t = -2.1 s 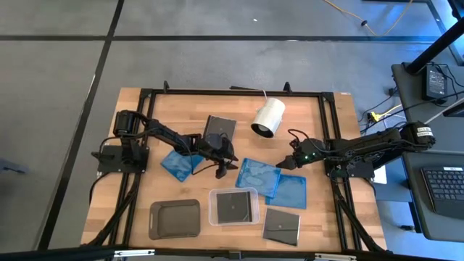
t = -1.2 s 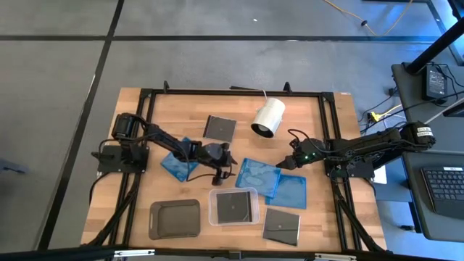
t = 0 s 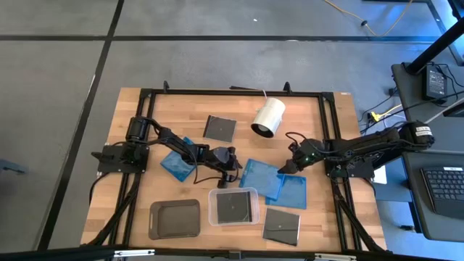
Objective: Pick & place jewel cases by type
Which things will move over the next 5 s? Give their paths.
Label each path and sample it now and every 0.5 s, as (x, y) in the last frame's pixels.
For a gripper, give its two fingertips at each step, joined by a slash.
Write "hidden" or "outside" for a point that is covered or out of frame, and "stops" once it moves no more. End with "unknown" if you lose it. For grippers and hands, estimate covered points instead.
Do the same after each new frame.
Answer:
blue plastic disc case: (262, 179) (261, 180) (260, 178) (257, 174) (253, 170) (251, 169) (252, 170) (253, 172) (252, 175) stops
robot's left gripper: (242, 168)/(241, 178) (242, 167)/(241, 177) (242, 166)/(240, 176) (235, 153)/(234, 163) (233, 150)/(232, 156) (235, 154)/(233, 160) (233, 158)/(232, 160) (234, 161)/(233, 164) (235, 165)/(234, 169) stops
robot's right gripper: (277, 172)/(282, 170) (278, 173)/(280, 172) (277, 173)/(278, 172) (273, 168)/(274, 167) (267, 164)/(267, 162) (266, 162)/(266, 160) (265, 162)/(265, 160) (265, 161)/(265, 159) (262, 163)/(262, 161) stops

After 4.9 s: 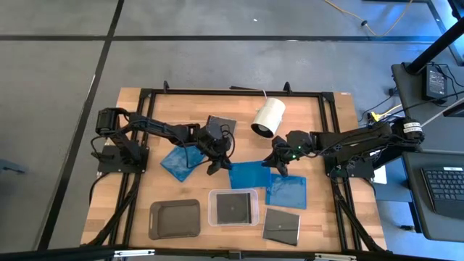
blue plastic disc case: (249, 175) (246, 177) (232, 167) (205, 177) (188, 199) (177, 212) (172, 216) stops
robot's left gripper: (232, 167)/(232, 169) (230, 168)/(229, 169) (216, 155)/(215, 156) (183, 170)/(183, 172) (166, 187)/(166, 189) (156, 205)/(155, 206) (152, 208)/(152, 211) (153, 209)/(152, 211) (156, 202)/(155, 206) (167, 181)/(167, 188) (178, 159)/(180, 166)
robot's right gripper: (262, 165)/(262, 162) (263, 160)/(262, 154) (267, 154)/(268, 149) (268, 148)/(269, 143) (268, 148)/(269, 143) (266, 145)/(268, 140) stops

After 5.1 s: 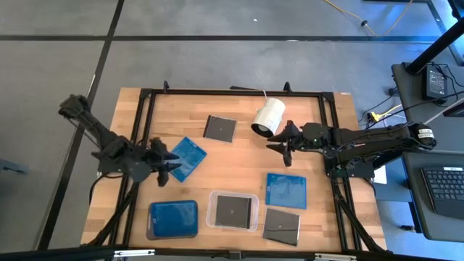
blue plastic disc case: (183, 159) (183, 159) (183, 159) (188, 158) (194, 157) (194, 157) (194, 157) (194, 157) (195, 159) (196, 161) (194, 157)
robot's left gripper: (180, 158)/(182, 164) (185, 151)/(188, 156) (197, 153)/(199, 158) (204, 154)/(205, 160) (212, 155)/(213, 160) (198, 145)/(200, 150) (184, 141)/(187, 144) (185, 145)/(188, 147) (190, 149)/(193, 151) (193, 154)/(195, 155) (197, 153)/(198, 154)
robot's right gripper: (266, 146)/(267, 140) (264, 148)/(265, 142) (261, 149)/(262, 143) (260, 149)/(261, 143) (255, 146)/(256, 140) (233, 155)/(233, 148) (216, 166)/(215, 159) (213, 169)/(212, 163) (213, 168)/(212, 162) (213, 167)/(212, 161) (214, 163)/(214, 157)

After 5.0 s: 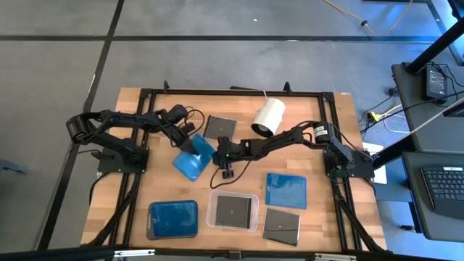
blue plastic disc case: (194, 157) (194, 157) (196, 156) (203, 144) (204, 137) (195, 140) stops
robot's left gripper: (197, 153)/(198, 154) (197, 153)/(198, 154) (198, 154)/(198, 154) (207, 141)/(207, 141) (206, 136)/(206, 137) (190, 136)/(189, 137) (190, 140)/(190, 141) (191, 139)/(191, 140) (192, 140)/(191, 140) (192, 140)/(191, 141) (194, 131)/(192, 138)
robot's right gripper: (214, 163)/(214, 157) (214, 163)/(214, 157) (225, 163)/(224, 157) (227, 153)/(228, 147) (227, 152)/(227, 146) (216, 149)/(217, 142) (215, 156)/(215, 149) (215, 155)/(215, 147) stops

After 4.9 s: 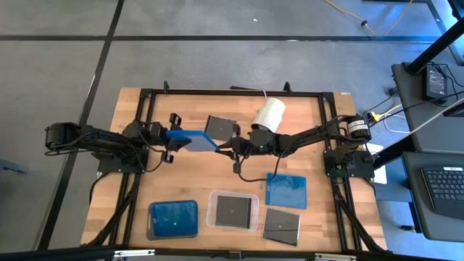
blue plastic disc case: (193, 141) (199, 144) (207, 149) (210, 152) (213, 152) (212, 148) (212, 143) (213, 144) (213, 146) (205, 157) (197, 169)
robot's left gripper: (193, 134)/(192, 140) (199, 134)/(197, 143) (201, 142)/(199, 150) (201, 146)/(200, 152) (207, 140)/(205, 146) (206, 131)/(205, 137) (204, 132)/(204, 139) (211, 138)/(210, 145) (212, 142)/(212, 144) (205, 141)/(205, 143) (189, 153)/(189, 154)
robot's right gripper: (215, 152)/(215, 150) (221, 154)/(222, 151) (229, 157)/(229, 155) (232, 160)/(232, 157) (234, 159)/(234, 157) (238, 151)/(238, 149) (237, 150)/(237, 147) (237, 150)/(238, 148) (237, 150)/(237, 148) (241, 147)/(242, 143) (240, 142)/(241, 137)

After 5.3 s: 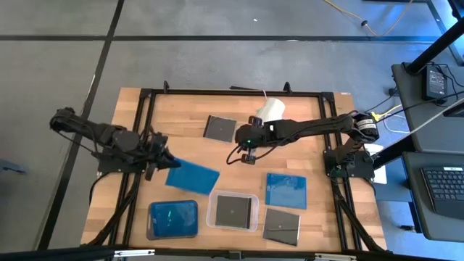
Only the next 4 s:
blue plastic disc case: (173, 218) (175, 216) (177, 215) (179, 212) (179, 207) stops
blue plastic disc case: (192, 176) (187, 186) (183, 196) (179, 204) (178, 205) (176, 205) (174, 201) stops
dark grey-brown tray: (173, 220) (174, 218) (176, 216) (177, 212) (178, 208) stops
robot's left gripper: (181, 165)/(181, 166) (171, 181)/(170, 182) (170, 186)/(170, 187) (171, 192)/(171, 193) (172, 189)/(172, 192) (172, 186)/(171, 191) (173, 174)/(172, 183) (178, 176)/(177, 184) (187, 171)/(185, 178)
robot's right gripper: (240, 143)/(242, 139) (238, 145)/(240, 141) (232, 149)/(233, 145) stops

